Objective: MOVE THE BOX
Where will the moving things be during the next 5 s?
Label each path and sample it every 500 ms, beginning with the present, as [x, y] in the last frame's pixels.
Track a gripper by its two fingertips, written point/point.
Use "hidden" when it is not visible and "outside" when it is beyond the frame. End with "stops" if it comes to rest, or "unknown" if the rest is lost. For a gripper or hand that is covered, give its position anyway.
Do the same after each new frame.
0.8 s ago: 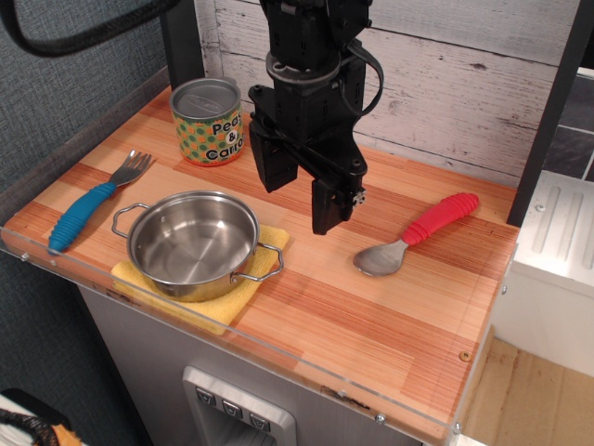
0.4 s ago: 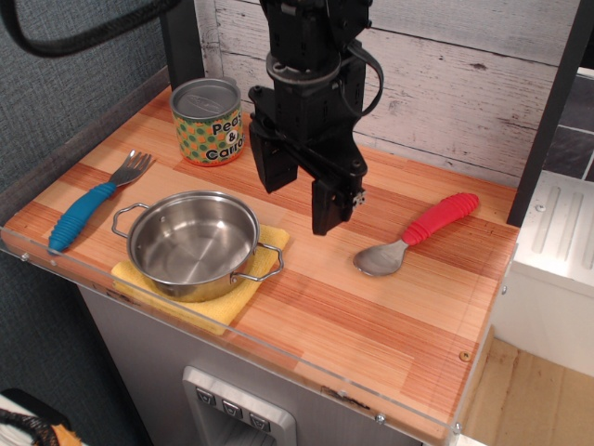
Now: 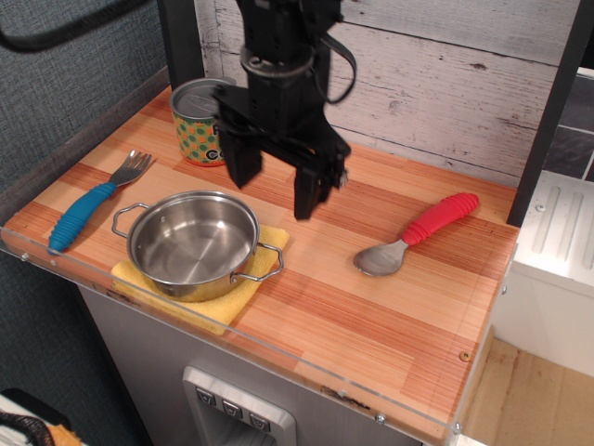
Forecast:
peas and carrots can: [208, 123] [208, 123] [208, 123] [208, 123] [208, 123] [208, 123] [212, 128] [230, 136] [259, 146] [301, 159] [343, 174]
black robot gripper: [249, 181]/[307, 216] [191, 158]/[256, 160] [153, 128]/[214, 109] [149, 93]/[198, 70] [149, 93]/[191, 69] [157, 96]/[197, 72] [166, 109]/[206, 84] [183, 126]/[223, 99] [211, 144]/[249, 114] [251, 159]/[289, 129] [292, 171]/[331, 141]

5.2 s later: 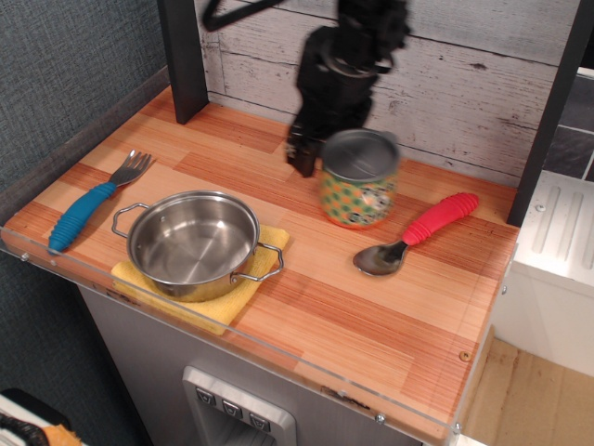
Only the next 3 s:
peas and carrots can: [359, 179] [370, 183] [380, 186] stops
black robot gripper: [306, 175]/[346, 145] [302, 167]/[345, 140] [298, 160]/[345, 134] [266, 142]/[322, 129] [217, 118]/[284, 125] [226, 134]/[297, 150] [235, 151]/[310, 176]

